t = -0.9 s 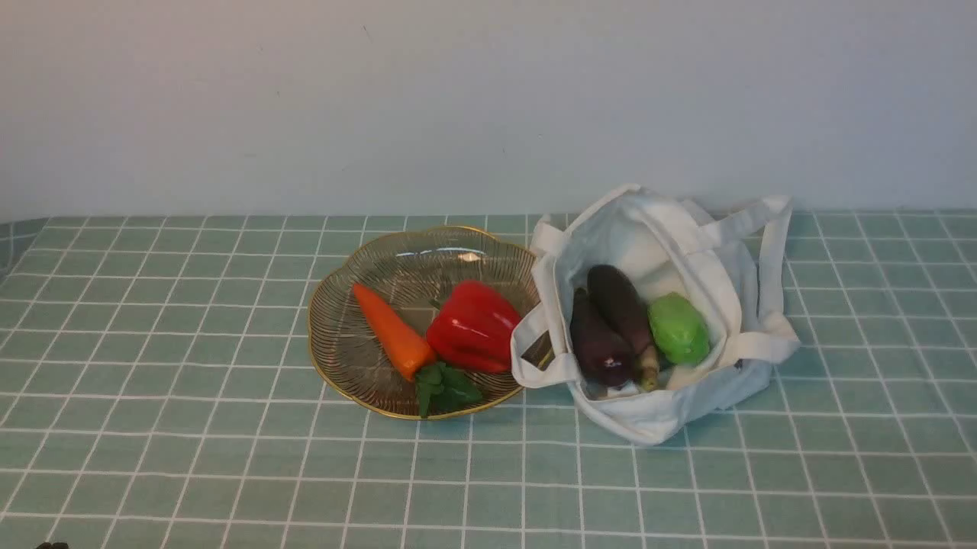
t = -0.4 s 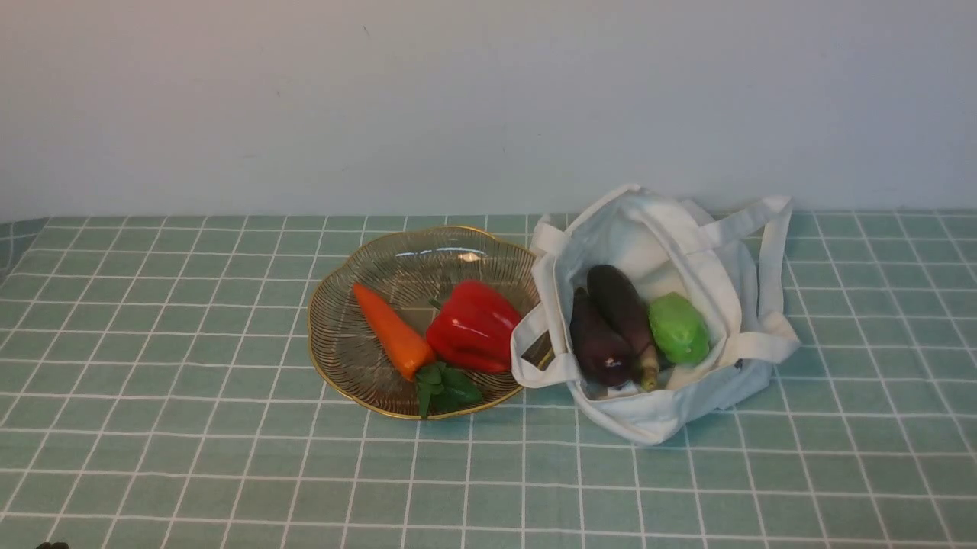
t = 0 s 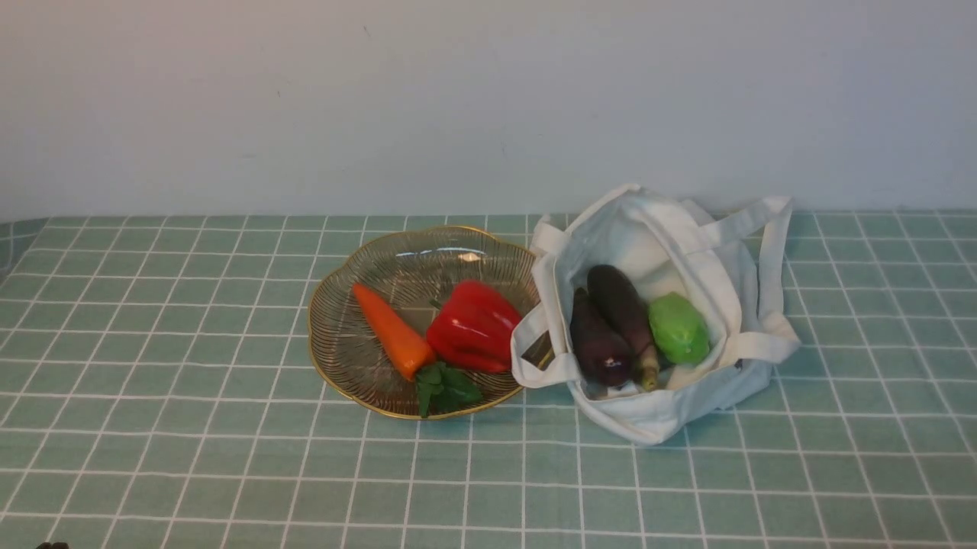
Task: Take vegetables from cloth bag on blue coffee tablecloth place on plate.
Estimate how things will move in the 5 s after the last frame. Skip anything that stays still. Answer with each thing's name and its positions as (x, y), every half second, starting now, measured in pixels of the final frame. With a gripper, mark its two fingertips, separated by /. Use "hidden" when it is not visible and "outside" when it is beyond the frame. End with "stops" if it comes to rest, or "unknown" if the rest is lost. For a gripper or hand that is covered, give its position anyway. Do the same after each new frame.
long purple eggplant with pale stem: (624, 322) (624, 322) (624, 322) (624, 322) (624, 322) (624, 322) (624, 322) (625, 324) (629, 326) (597, 320) (505, 303)
robot's right gripper: outside outside outside outside outside (901, 471)/(901, 471) (664, 334)/(674, 333) (599, 285)/(642, 279) (603, 315)/(640, 307) (621, 262)/(658, 254) (502, 163)/(541, 164)

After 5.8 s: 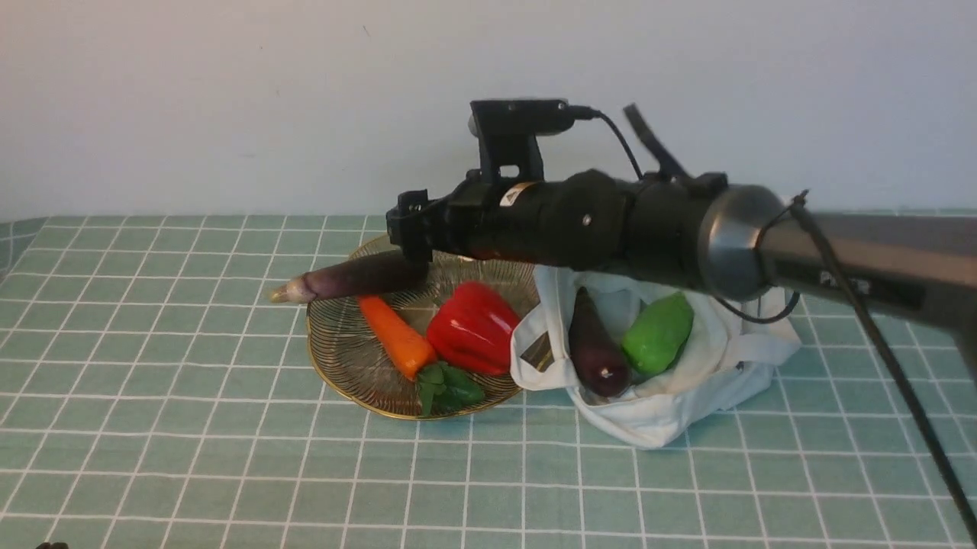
robot's right gripper: (395, 220)/(461, 212) (579, 94)/(593, 89) outside outside outside outside outside outside stops

